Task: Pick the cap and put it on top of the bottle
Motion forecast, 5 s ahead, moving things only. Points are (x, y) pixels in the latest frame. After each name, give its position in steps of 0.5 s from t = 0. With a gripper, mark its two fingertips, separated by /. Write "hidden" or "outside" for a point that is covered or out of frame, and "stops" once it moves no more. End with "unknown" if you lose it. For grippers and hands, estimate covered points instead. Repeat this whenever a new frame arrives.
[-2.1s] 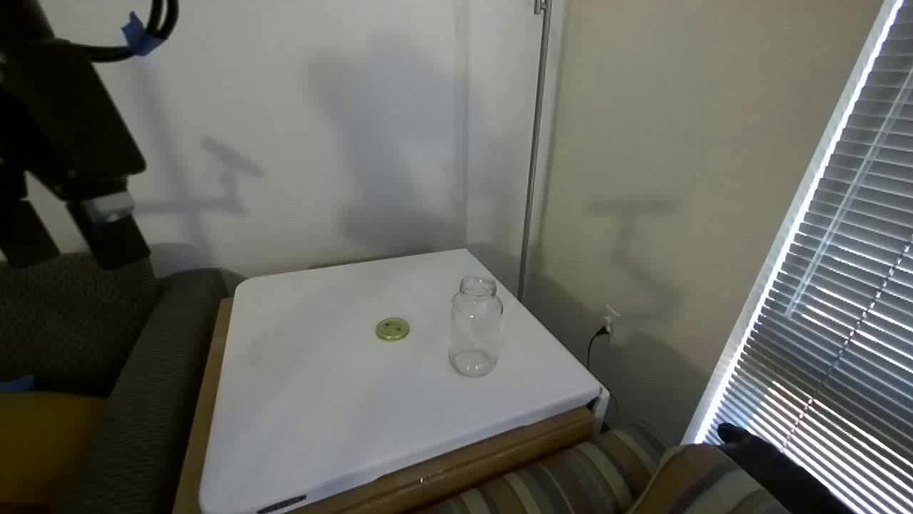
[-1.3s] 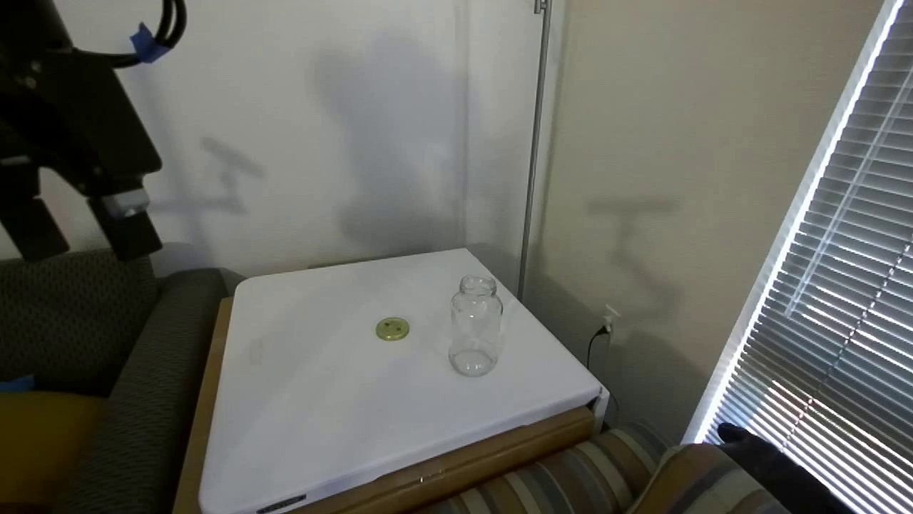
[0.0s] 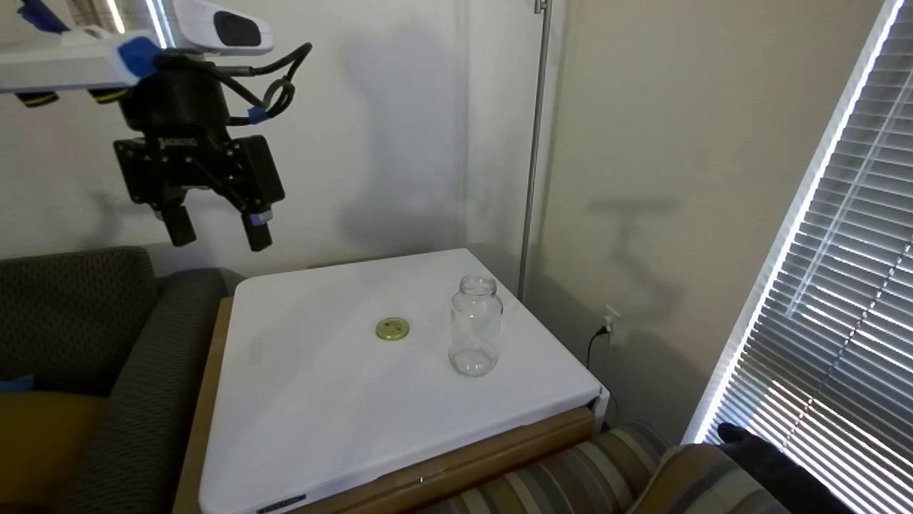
gripper: (259, 248)/(188, 243) (283, 266)/(220, 258) (287, 259)/(225, 251) (289, 248)/(229, 244) (327, 244)/(274, 238) (354, 244)/(307, 237) (354, 245)/(307, 238) (370, 270)/(326, 262) (379, 302)/(338, 292) (382, 302)/(342, 292) (388, 301)/(349, 292)

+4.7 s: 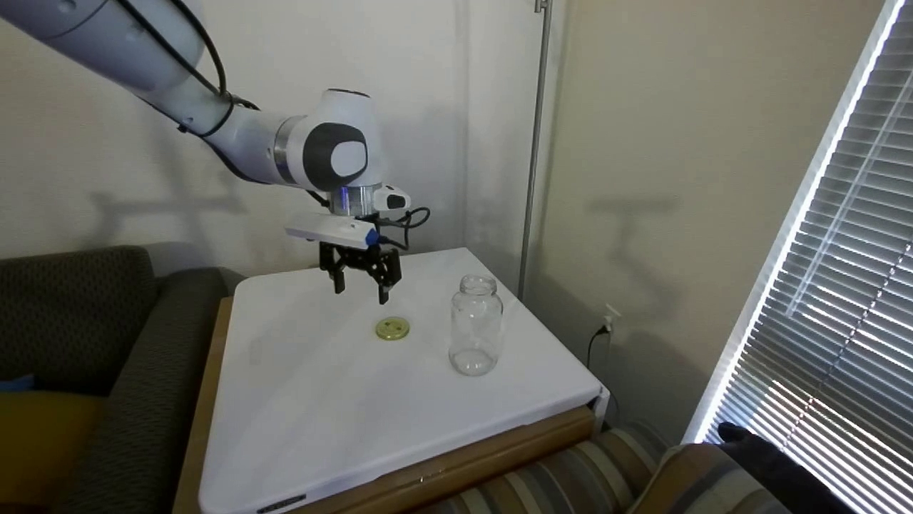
gold metal lid: (392, 330) (392, 330) (392, 330) (392, 330) (392, 330) (392, 321) (392, 310) (393, 297) (403, 262) (406, 235) (421, 226)
gripper: (382, 302)/(342, 292) (398, 304)/(359, 294) (410, 316)/(373, 306) (409, 329)/(373, 319) (410, 333)/(375, 322) (407, 335)/(378, 325) (405, 332)/(379, 324) (407, 302)/(379, 298) (417, 266)/(388, 263) (420, 237)/(390, 235) (445, 220)/(414, 217)

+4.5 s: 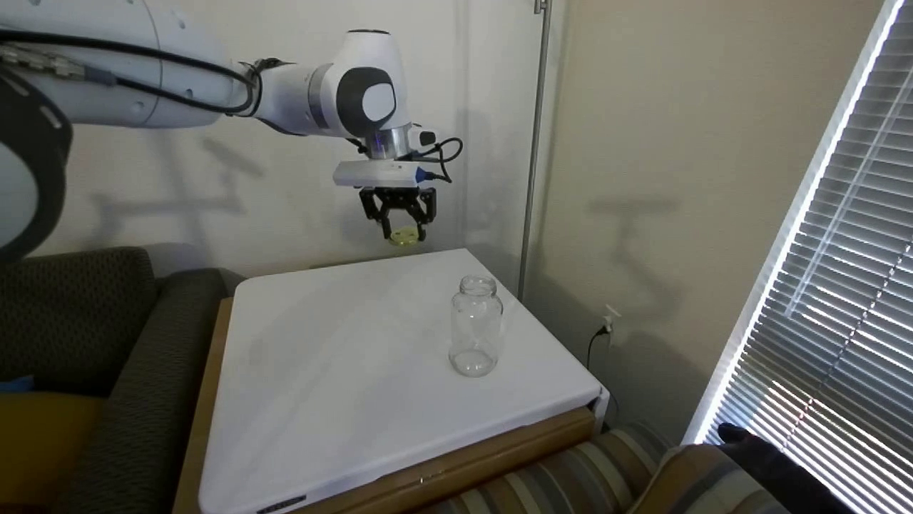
gold metal lid: (405, 236) (420, 226) (435, 217) (447, 213) (458, 219) (480, 236) (488, 265) (485, 275) (483, 275) stops
gripper: (420, 239)/(389, 237) (443, 220)/(412, 218) (463, 220)/(432, 214) (460, 217)/(430, 210) (472, 222)/(444, 215) (495, 238)/(469, 229) (505, 277)/(480, 265) (497, 283)/(473, 270) (493, 288)/(469, 274) stops

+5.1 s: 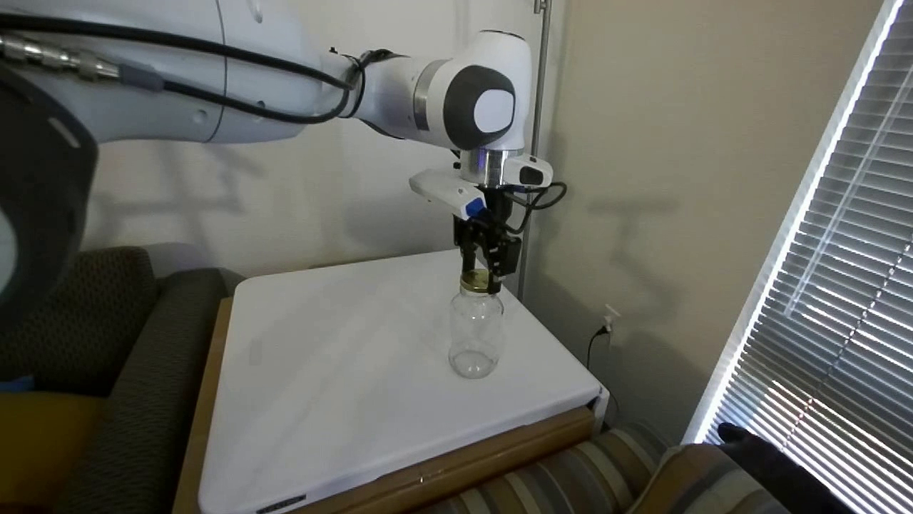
clear glass jar: (475, 328) (476, 328) (477, 327) (478, 327) (477, 326) (475, 324) (472, 321) (475, 318) (478, 317) (478, 313) (479, 308)
gripper: (491, 292)/(468, 274) (491, 292)/(468, 274) (491, 293)/(469, 275) (497, 291)/(476, 274) (497, 291)/(476, 273) (492, 289)/(471, 272) (487, 287)/(466, 270) (489, 284)/(469, 268) (491, 284)/(472, 269) (495, 281)/(476, 265) (499, 276)/(481, 259)

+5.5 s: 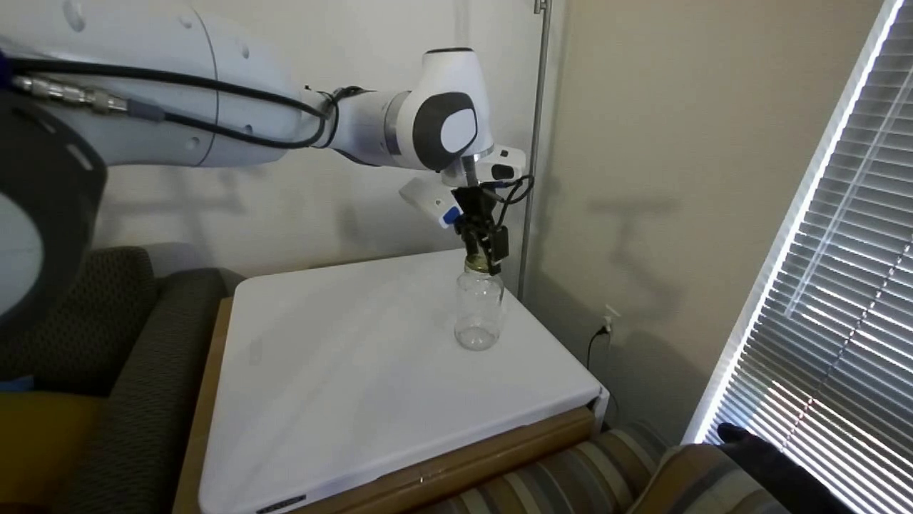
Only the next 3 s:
gripper: (493, 272)/(473, 257) (494, 271)/(473, 258) (494, 271)/(473, 258) (495, 278)/(469, 261) (492, 289)/(464, 271) (496, 284)/(468, 266) (510, 236)/(479, 222)

